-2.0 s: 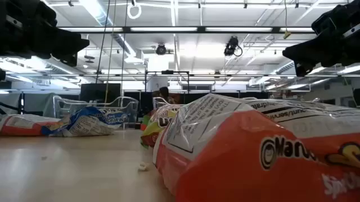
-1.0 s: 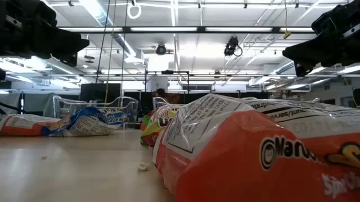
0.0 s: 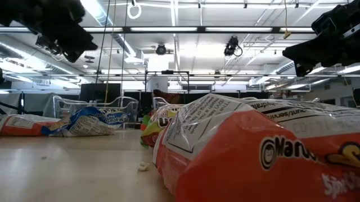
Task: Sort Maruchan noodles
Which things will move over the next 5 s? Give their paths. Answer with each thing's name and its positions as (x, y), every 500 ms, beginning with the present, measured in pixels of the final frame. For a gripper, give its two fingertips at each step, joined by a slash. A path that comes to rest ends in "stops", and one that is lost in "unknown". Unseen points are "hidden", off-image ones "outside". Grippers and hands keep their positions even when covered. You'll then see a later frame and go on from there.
blue Maruchan noodle packet: (87, 122) (87, 122) (87, 122) (86, 121) (85, 121) (85, 115) (111, 54) (118, 59) (120, 99) (121, 110) (123, 114)
robot's left gripper: (99, 54)/(95, 47) (118, 80)/(123, 78) (102, 95)/(110, 98) (98, 112)/(108, 121) (85, 110)/(92, 118) (94, 109)/(95, 109) (109, 33)/(109, 33) (121, 50)/(121, 50) (124, 87)/(124, 87) (125, 103)/(127, 103) (128, 102)/(131, 102)
robot's right gripper: (284, 53)/(282, 55) (284, 53)/(282, 55) (284, 53)/(282, 55) (284, 53)/(281, 55) (283, 53)/(281, 55) (283, 53)/(281, 55) (283, 51)/(280, 53) (282, 36)/(279, 39) (284, 36)/(282, 39) (284, 36)/(281, 39) (281, 38)/(279, 42)

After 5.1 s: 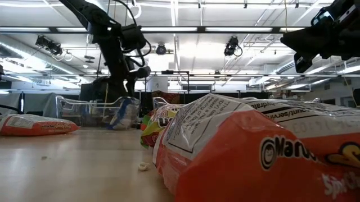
blue Maruchan noodle packet: hidden hidden hidden hidden hidden hidden hidden hidden (70, 63) (95, 75) (94, 88)
robot's left gripper: (130, 100)/(135, 99) (134, 59)/(140, 55) (45, 18)/(47, 3) outside outside outside outside outside (68, 38)/(68, 38) (95, 58)/(95, 58) (101, 75)/(101, 75)
robot's right gripper: (281, 38)/(279, 41) (284, 22)/(281, 26) (278, 28)/(277, 33) outside outside outside outside outside outside outside (230, 9)/(230, 11)

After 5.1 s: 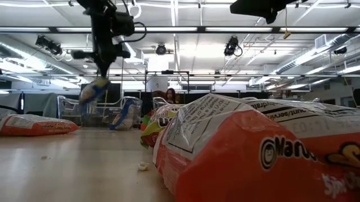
blue Maruchan noodle packet: (126, 114) (127, 114) (130, 114) (133, 114) stops
blue Maruchan noodle packet: (94, 91) (111, 113) (119, 113) (123, 113) stops
blue Maruchan noodle packet: hidden hidden hidden hidden hidden hidden hidden hidden (329, 94) (179, 83) (133, 99)
robot's left gripper: (106, 80)/(106, 80) (117, 98)/(116, 98) (126, 96)/(126, 96) (132, 97)/(131, 97) (136, 89)/(131, 92) (131, 53)/(132, 52) outside outside outside (69, 4)/(69, 1) (74, 1)/outside
robot's right gripper: (229, 10)/(230, 12) (228, 15)/(228, 16) (226, 24)/(226, 25) (227, 30)/(228, 31) (226, 33)/(227, 34) (243, 29)/(242, 32) outside outside (348, 105)/(346, 105) (151, 43)/(151, 43) (131, 79)/(131, 79)

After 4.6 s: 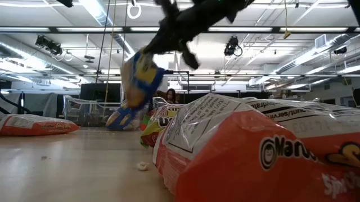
blue Maruchan noodle packet: (141, 80) (130, 103) (131, 108) (129, 108) (130, 111) (132, 115) (134, 116) stops
robot's left gripper: (70, 6)/(71, 4) outside outside outside outside outside outside (148, 47)/(153, 44) (151, 85)/(169, 78) (146, 98)/(162, 96) (142, 94)/(158, 94)
robot's right gripper: (142, 54)/(142, 54) (131, 79)/(131, 79) (133, 79)/(133, 79) (131, 77)/(131, 78) (145, 94)/(145, 94) (143, 91)/(149, 96) (175, 55)/(186, 66) outside/(243, 11) outside/(264, 6) (257, 3)/(259, 14) (252, 11)/(255, 21)

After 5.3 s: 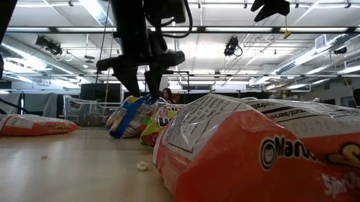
blue Maruchan noodle packet: (135, 117) (129, 101) (118, 59) (100, 79) (106, 104) (104, 109) (102, 114) stops
robot's left gripper: (138, 100)/(153, 101) (140, 108)/(146, 108) (118, 48)/(118, 48) (101, 73)/(101, 73) (107, 96)/(107, 96) (107, 107)/(109, 107) (110, 91)/(116, 89) (128, 38)/(130, 30) outside outside outside
robot's right gripper: (251, 12)/(255, 22) (251, 11)/(255, 21) (252, 10)/(255, 21) (251, 9)/(256, 21) (248, 6)/(255, 19) (236, 18)/(244, 29) (240, 28)/(247, 37) (312, 27)/(305, 40) outside outside outside

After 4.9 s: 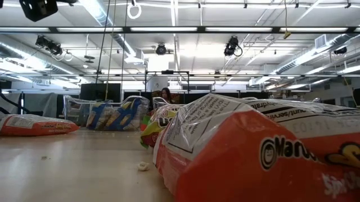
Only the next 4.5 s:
blue Maruchan noodle packet: hidden hidden (188, 59) (163, 56) (162, 58) (159, 43) (153, 2) hidden hidden (173, 1)
robot's left gripper: outside outside (96, 22)/(93, 1) (145, 44)/(148, 26) (171, 55)/(171, 34) (169, 49)/(168, 41) outside outside outside outside
robot's right gripper: outside (340, 51)/(339, 52) (193, 45)/(193, 45) (171, 42)/(171, 42) (172, 44)/(172, 44) (170, 10)/(172, 16) outside outside outside (177, 3)/(180, 7)

